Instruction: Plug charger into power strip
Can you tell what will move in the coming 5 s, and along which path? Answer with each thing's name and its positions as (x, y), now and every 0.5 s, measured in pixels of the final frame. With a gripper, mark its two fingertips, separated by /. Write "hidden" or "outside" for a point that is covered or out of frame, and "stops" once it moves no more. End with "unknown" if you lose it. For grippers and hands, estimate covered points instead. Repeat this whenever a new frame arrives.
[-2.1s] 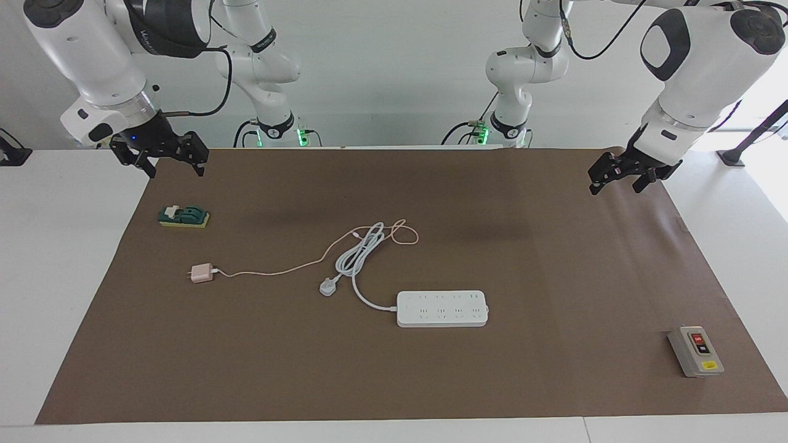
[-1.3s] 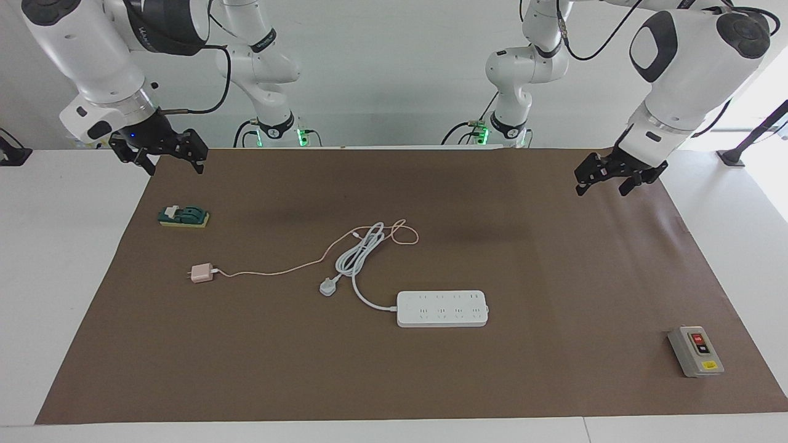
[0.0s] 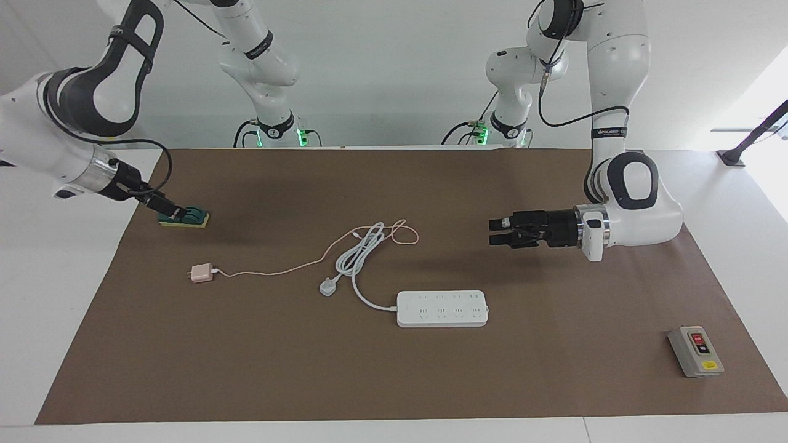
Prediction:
pink charger: (202, 273) (202, 273) (202, 273) (202, 273) (202, 272) (203, 271) (224, 272) (275, 273) (338, 275) (394, 271) (429, 259)
robot's left gripper: (492, 226)/(492, 240) (479, 234)/(475, 250) (465, 247)/(461, 264) (451, 252)/(445, 268) (446, 252)/(441, 268) (444, 249)/(438, 265) (444, 249)/(438, 265) (447, 249)/(443, 267) stops
robot's right gripper: (162, 198)/(183, 214) (183, 226)/(188, 250) (193, 240)/(192, 266) (198, 258)/(199, 285) (199, 262)/(200, 284) (201, 266)/(202, 280) (222, 269)/(223, 284) (268, 270)/(269, 287) (332, 271)/(333, 289) (391, 265)/(392, 283) (423, 251)/(426, 269)

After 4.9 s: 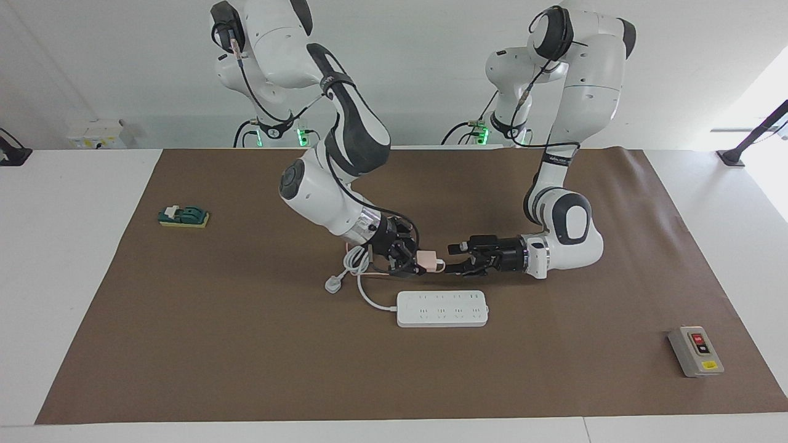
pink charger: (426, 261) (439, 254) (438, 255) (440, 259) (442, 260) (443, 258) (443, 258) (446, 261) (468, 269) (509, 260) (574, 238)
robot's left gripper: (452, 251)/(447, 270) (451, 253)/(447, 271) (449, 252)/(445, 270) (449, 251)/(444, 269) (448, 251)/(443, 269) (441, 257)/(440, 264) (441, 257)/(440, 264) (444, 259)/(443, 266) (467, 267)/(468, 274) (501, 263)/(507, 265) (571, 237)/(578, 237)
robot's right gripper: (419, 254)/(422, 271) (431, 248)/(434, 264) (431, 249)/(434, 266) (431, 253)/(434, 270) (433, 253)/(436, 269) (434, 253)/(437, 269) (434, 249)/(439, 270) (423, 249)/(427, 281) (394, 253)/(396, 287) (342, 240)/(345, 274) (286, 217)/(297, 246)

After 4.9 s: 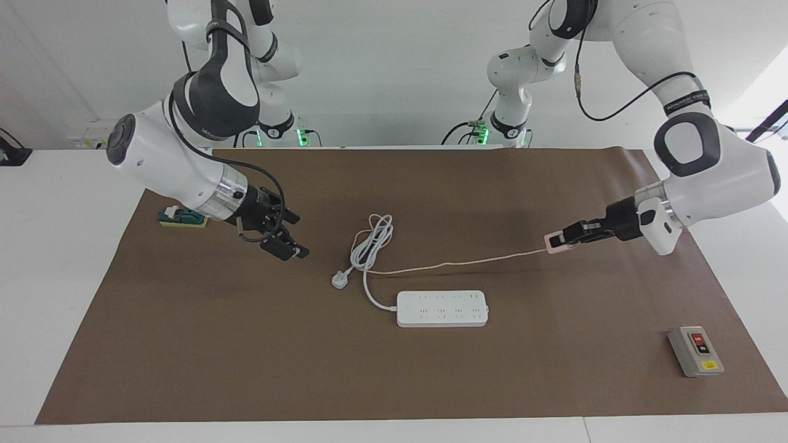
pink charger: (557, 242) (648, 219) (683, 221) (660, 222) (593, 236) (558, 249) (630, 226) (719, 182) (742, 165) (696, 179) (610, 208)
robot's left gripper: (552, 243)/(559, 243) (646, 216)/(656, 219) (682, 218)/(692, 219) (678, 215)/(688, 213) (588, 240)/(594, 231) (543, 261)/(545, 249) (635, 231)/(641, 221) (730, 181)/(739, 174) (750, 157)/(759, 152) (699, 184)/(705, 176) (612, 211)/(616, 200)
robot's right gripper: (296, 222)/(305, 252) (244, 199)/(268, 218) (191, 183)/(231, 186) (161, 169)/(207, 166) (161, 157)/(206, 154) stops

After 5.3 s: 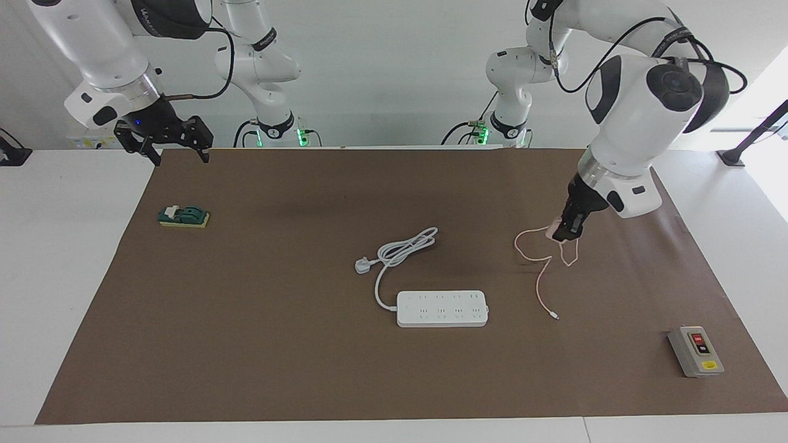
pink charger: (557, 230) (516, 264) (494, 278) (486, 283) (478, 288) stops
robot's left gripper: (565, 234)/(568, 223) (521, 275)/(521, 263) (500, 285)/(499, 273) (491, 291)/(490, 279) (483, 295)/(482, 283) stops

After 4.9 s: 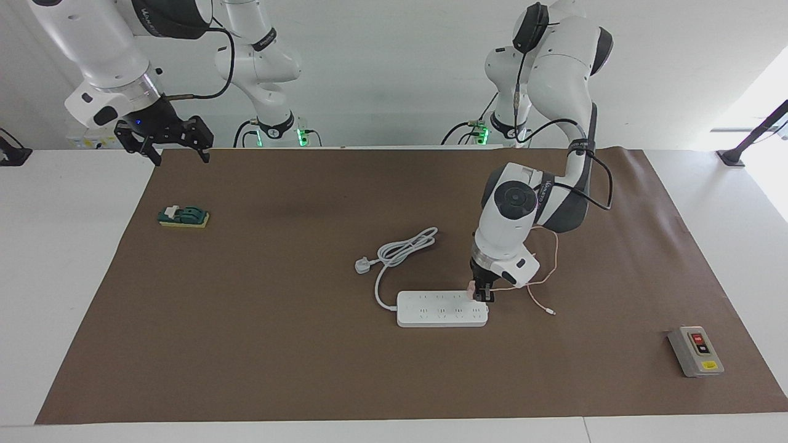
robot's left gripper: (479, 297)/(477, 286) (478, 299)/(477, 287) (478, 300)/(476, 288) (488, 308)/(485, 287) (522, 306)/(512, 273) (575, 287)/(576, 254) (639, 265)/(652, 236) (669, 214)/(703, 195) (672, 201)/(705, 184) (676, 190)/(709, 174) (615, 182)/(652, 170)

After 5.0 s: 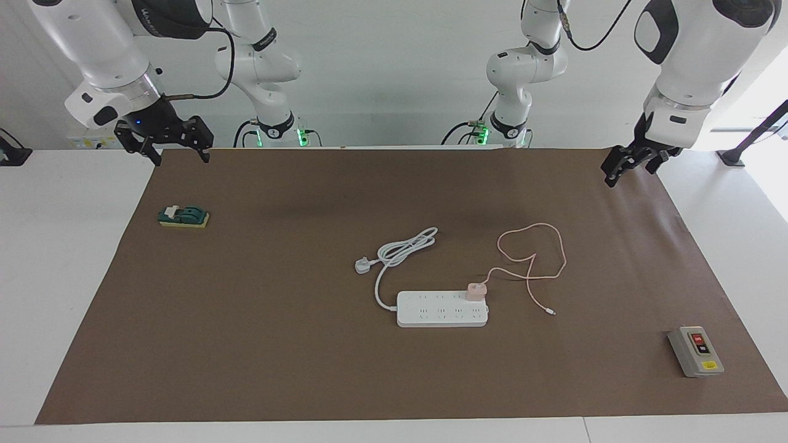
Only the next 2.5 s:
robot's left gripper: (610, 183)/(648, 170) (632, 172)/(672, 162) (622, 168)/(661, 160) (612, 166)/(650, 160) (604, 161)/(641, 156) (599, 157)/(638, 156)

